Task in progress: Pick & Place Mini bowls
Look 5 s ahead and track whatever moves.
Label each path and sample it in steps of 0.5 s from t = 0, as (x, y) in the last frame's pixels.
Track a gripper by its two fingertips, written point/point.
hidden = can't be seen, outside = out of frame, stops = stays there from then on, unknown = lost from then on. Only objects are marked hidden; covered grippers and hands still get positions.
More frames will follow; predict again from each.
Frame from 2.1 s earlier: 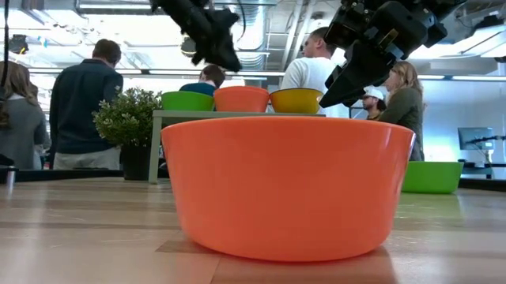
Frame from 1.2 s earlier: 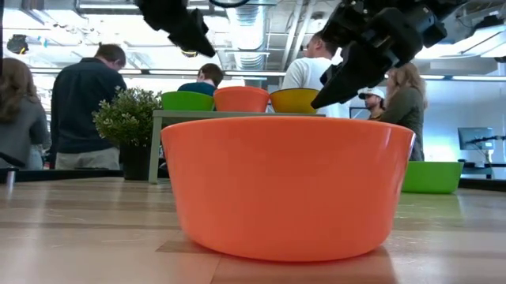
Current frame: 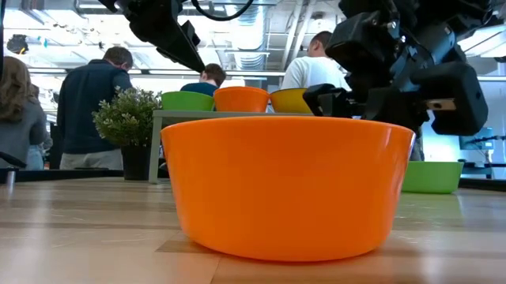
yellow mini bowl: hidden hidden (299, 67) (296, 56) (299, 63) (303, 73) (302, 76) (300, 80) (299, 84) (299, 85) (294, 93)
robot's left gripper: (201, 69)/(195, 64) (201, 69)/(195, 64) (201, 69)/(195, 64) (201, 69)/(195, 64) (201, 69)/(195, 64) (204, 67)/(199, 60) (205, 65)/(201, 58) (206, 65)/(202, 58) (207, 64)/(203, 57) stops
robot's right gripper: (336, 161)/(313, 157) (319, 153)/(318, 153) (326, 91)/(325, 91) (305, 33)/(305, 33) (305, 62)/(304, 62) (305, 66)/(305, 66) (306, 67)/(305, 67) (303, 73)/(303, 73) (301, 80)/(301, 80) (301, 80)/(301, 80) (297, 90)/(296, 90)

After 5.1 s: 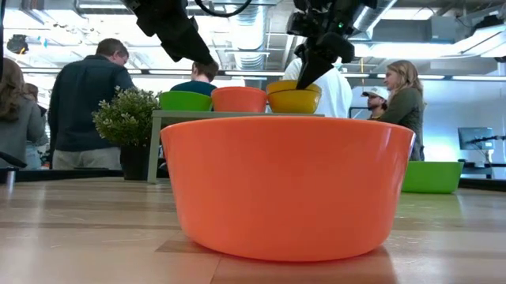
green mini bowl: (431, 177) (431, 177) (431, 177) (431, 177) (431, 177) (431, 177) (431, 177) (429, 177) (401, 152) (349, 128) (303, 117)
robot's left gripper: (209, 61)/(205, 55) (209, 61)/(205, 55) (209, 62)/(205, 55) (210, 61)/(206, 54) (209, 50)/(206, 42) (204, 29)/(199, 19) (204, 29)/(200, 20) (204, 29)/(200, 20) (204, 29)/(200, 20) (228, 43)/(223, 36) (240, 85)/(223, 80)
robot's right gripper: (297, 90)/(296, 90) (297, 87)/(295, 87) (298, 78)/(295, 78) (310, 39)/(305, 41) (361, 32)/(354, 37) (410, 99)/(405, 103) (429, 152)/(424, 152) (421, 180)/(416, 177) (408, 154)/(407, 154) (371, 134)/(371, 134) (300, 128)/(300, 128)

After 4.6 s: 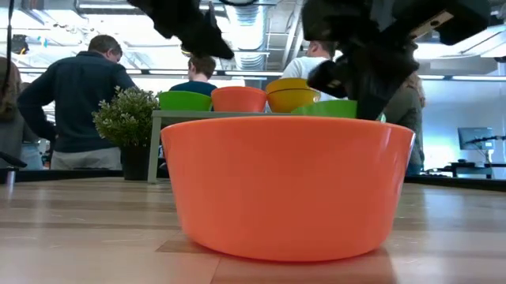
green mini bowl: (338, 125) (294, 115) (262, 110) (251, 110) (238, 105) (218, 66) (191, 65) (177, 71) (184, 86) (187, 93) (185, 97)
robot's left gripper: (229, 55)/(223, 49) (242, 94)/(224, 92) (241, 112)/(233, 112) (235, 113)/(235, 113) (226, 115)/(226, 115) (210, 52)/(210, 52) (179, 41)/(179, 41) (182, 64)/(182, 64) (190, 82)/(190, 82) (192, 90)/(192, 90) (192, 79)/(191, 79)
robot's right gripper: (359, 130)/(359, 130) (293, 127)/(292, 127) (286, 116)/(285, 117) (285, 114)/(278, 116) (308, 79)/(299, 79) (342, 53)/(336, 55) (344, 97)/(341, 98) (337, 100)/(335, 100) (331, 96)/(329, 96) stops

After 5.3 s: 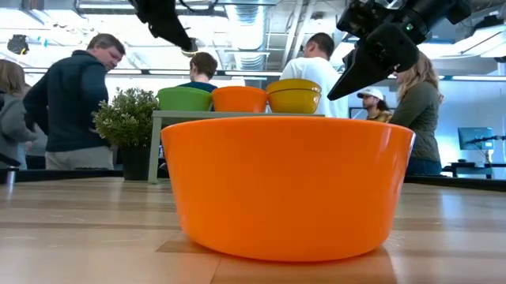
green mini bowl: hidden hidden hidden hidden hidden (398, 163) (361, 150) (314, 134) (266, 118) (244, 120) (228, 125)
robot's left gripper: (189, 50)/(189, 47) (175, 41)/(170, 35) (170, 63)/(164, 58) (168, 73)/(161, 68) (169, 71)/(163, 66) (171, 70)/(165, 65) (180, 57)/(174, 50) (217, 63)/(210, 60) (229, 96)/(220, 93) (225, 105)/(218, 104) (208, 122)/(208, 121)
robot's right gripper: (330, 97)/(328, 97) (331, 98)/(329, 99) (361, 135)/(361, 134) (372, 146)/(374, 146) (382, 179)/(384, 178) (385, 174)/(385, 174) (383, 138)/(383, 138) (344, 128)/(344, 129) (280, 138)/(279, 138) (267, 119)/(266, 119) (260, 112)/(252, 113)

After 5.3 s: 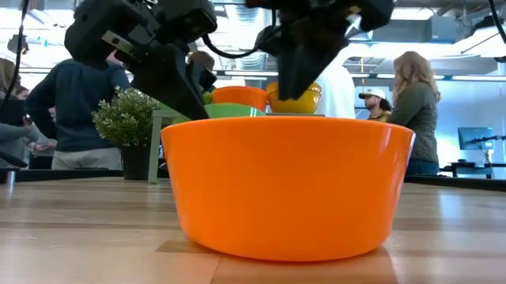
green mini bowl: (219, 129) (203, 97) (187, 65) (179, 69) (183, 84) (184, 89) (184, 96) stops
orange mini bowl: (287, 187) (287, 187) (287, 187) (287, 187) (287, 187) (287, 187) (287, 187) (287, 187) (287, 187) (287, 187) (298, 186)
robot's left gripper: (206, 120)/(205, 120) (194, 51)/(194, 51) (188, 23)/(188, 23) (183, 62)/(183, 62) (187, 77)/(187, 77) (189, 82)/(189, 82) (190, 80)/(191, 81) (199, 57)/(198, 55) (198, 55)/(193, 52) (187, 76)/(181, 72) (190, 71)/(184, 66)
robot's right gripper: (292, 99)/(282, 100) (347, 78)/(336, 82) (360, 83)/(351, 88) (354, 81)/(346, 85) (348, 72)/(340, 76) (349, 72)/(340, 76) (349, 73)/(340, 76) (343, 70)/(335, 74) (322, 60)/(316, 65) (298, 74)/(292, 83) (299, 85)/(290, 103)

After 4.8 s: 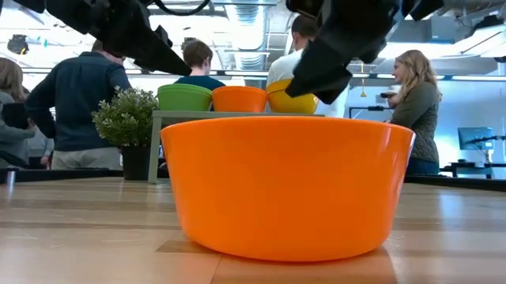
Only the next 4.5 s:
orange mini bowl: (287, 187) (315, 184) (344, 181) (366, 106) (294, 67) (244, 50) (238, 65) (235, 79) (238, 82) (238, 91)
robot's left gripper: (189, 72)/(183, 68) (190, 69)/(185, 65) (191, 69)/(185, 65) (191, 69)/(185, 64) (191, 69)/(185, 65) (190, 34)/(187, 28) (186, 39)/(182, 34) stops
robot's right gripper: (297, 77)/(290, 92) (309, 140)/(301, 153) (308, 177)/(303, 183) (310, 123)/(310, 123) (253, 41)/(253, 41) (244, 44)/(244, 44) (237, 61)/(237, 61) (235, 74)/(235, 74) (238, 77)/(238, 77) (238, 84)/(239, 85)

